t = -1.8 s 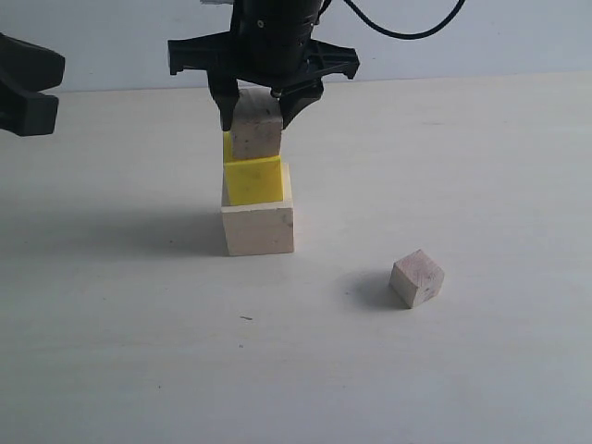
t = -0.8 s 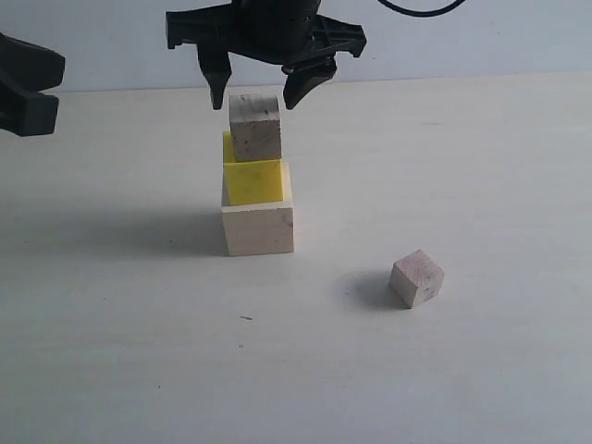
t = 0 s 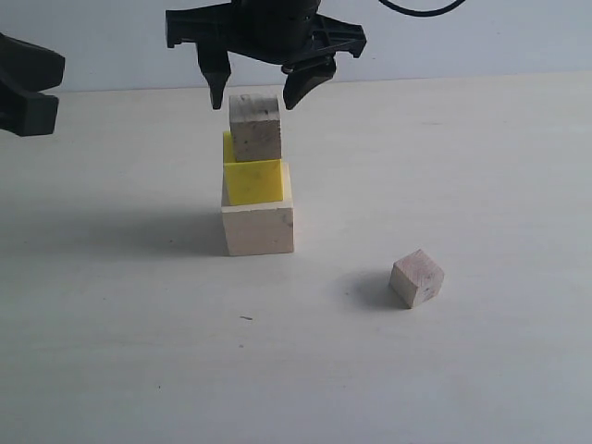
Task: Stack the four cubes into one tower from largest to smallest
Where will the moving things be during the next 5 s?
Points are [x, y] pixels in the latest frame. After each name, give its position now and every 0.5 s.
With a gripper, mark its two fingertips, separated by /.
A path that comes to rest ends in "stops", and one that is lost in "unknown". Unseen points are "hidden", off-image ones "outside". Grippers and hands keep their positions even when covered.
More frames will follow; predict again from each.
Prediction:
robot's left gripper: [53, 64]/[54, 65] [53, 64]/[54, 65] [53, 64]/[54, 65] [53, 64]/[54, 65] [53, 64]/[54, 65] [53, 64]/[54, 65] [88, 106]/[89, 106] [96, 119]/[96, 119] [95, 119]/[96, 119] [108, 140]/[109, 140] [112, 158]/[112, 159]
robot's right gripper: [214, 99]/[284, 102] [215, 108]/[284, 110] [209, 108]/[279, 113] [206, 109]/[276, 114] [198, 103]/[268, 110] [216, 97]/[280, 99] [267, 45]/[267, 45] [355, 126]/[355, 126] [335, 164]/[335, 164] [399, 142]/[400, 142] [368, 158]/[368, 158]

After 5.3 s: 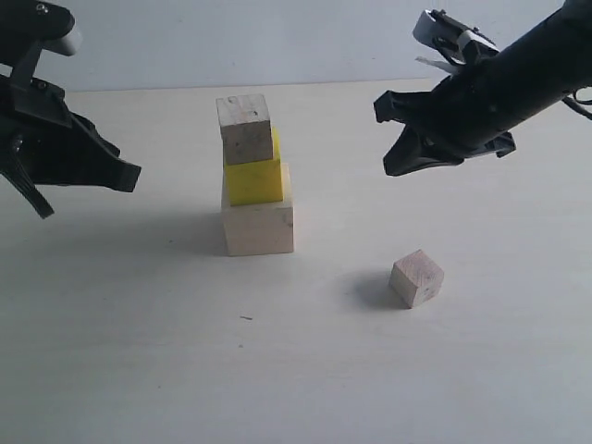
small wooden cube: [417, 278] [417, 278] [417, 278] [417, 278] [417, 278] [417, 278] [417, 278] [418, 278] [420, 278] [436, 242] [462, 180]
robot's left gripper: [112, 159]/[113, 159] [110, 154]/[111, 155] [109, 152]/[110, 152] [109, 152]/[110, 152] [109, 152]/[110, 152] [109, 152]/[110, 152] [109, 152]/[110, 152] [109, 152]/[110, 152] [109, 152]/[110, 152] [109, 152]/[110, 152] [99, 135]/[100, 135]
robot's right gripper: [386, 167]/[386, 167] [434, 176]/[435, 176] [451, 191]/[451, 191] [443, 242]/[444, 242] [420, 244]/[450, 233] [393, 271]/[448, 249] [387, 278]/[436, 255] [389, 289]/[433, 266] [390, 289]/[432, 267] [395, 290]/[426, 274] [432, 194]/[469, 177]

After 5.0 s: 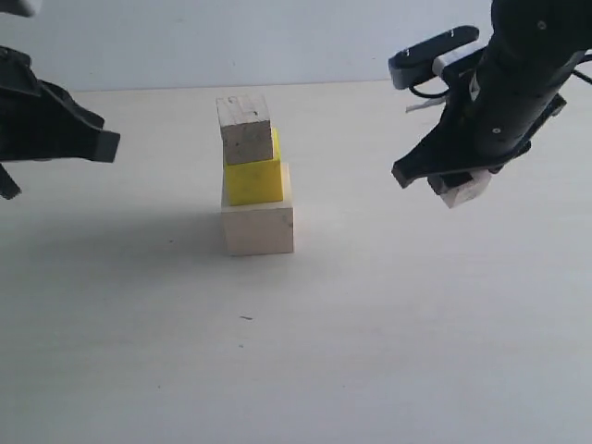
small wooden cube: [462, 180] [454, 54] hidden hidden [268, 3] [252, 22] [256, 32] [256, 26] [255, 16] [272, 20] [255, 38]
robot's left gripper: [99, 135]/[100, 135] outside stops
robot's right gripper: [432, 194]/[469, 177] [427, 50]/[473, 34] [450, 43]/[499, 25] outside outside [225, 26]/outside [234, 16]/[267, 8] [220, 14]/outside [211, 6]/outside [265, 35]/[272, 15] [231, 75]/[238, 53]

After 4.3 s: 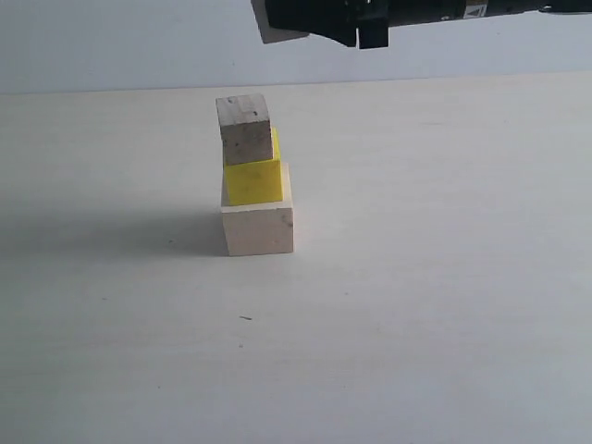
small wooden cube: [279, 13] [262, 31] [245, 48] [230, 63] [224, 80] [229, 90] [235, 76] [237, 78] [239, 86] [252, 91] [252, 91]
robot's right gripper: [265, 10]/outside [242, 70]/[248, 48] [225, 58]/[232, 34] [208, 67]/[214, 42] [211, 95]/[217, 71] [214, 94]/[216, 68] [223, 78]/[227, 54] [224, 82]/[228, 58] [228, 95]/[231, 70] [224, 92]/[230, 57] [224, 24]/[228, 16]

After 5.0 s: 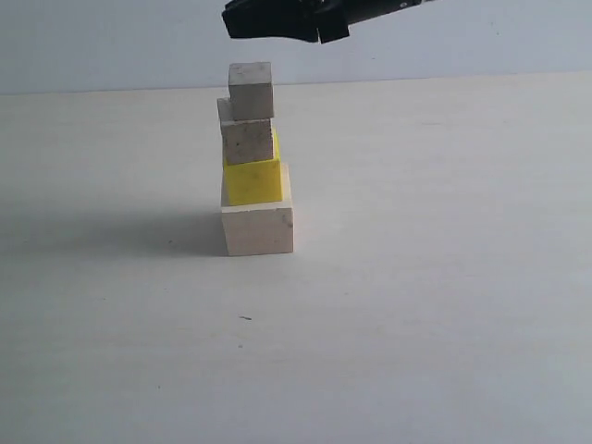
robot's left gripper: outside outside outside outside outside outside [63, 86]/[64, 87] [127, 125]/[128, 125] [75, 26]/[76, 26] outside [78, 65]/[79, 65]
robot's right gripper: [224, 24]/[228, 16] outside [564, 7]/[564, 7] outside outside [503, 111]/[504, 111] [432, 76]/[433, 76] [385, 109]/[385, 109] [383, 118]/[384, 118] [370, 118]/[370, 118] [369, 119]/[369, 120]

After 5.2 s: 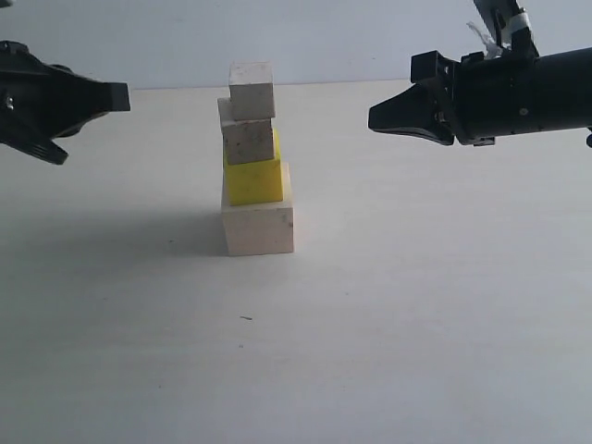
robot's left gripper: [104, 103]/[104, 103] [129, 150]/[130, 150] [149, 147]/[150, 147] outside [39, 64]/[39, 63] [116, 138]/[116, 137] [171, 164]/[171, 163] [195, 163]/[195, 163] [207, 156]/[208, 156] [209, 162]/[210, 162] [217, 156]/[218, 156]
robot's right gripper: [369, 120]/[369, 120] [364, 129]/[364, 129] [363, 145]/[363, 145] [363, 145]/[363, 145] [358, 144]/[359, 144] [357, 140]/[357, 140] [356, 138]/[356, 138] [347, 156]/[347, 157] [340, 156]/[340, 156] [303, 179]/[303, 179] [306, 182]/[306, 182]

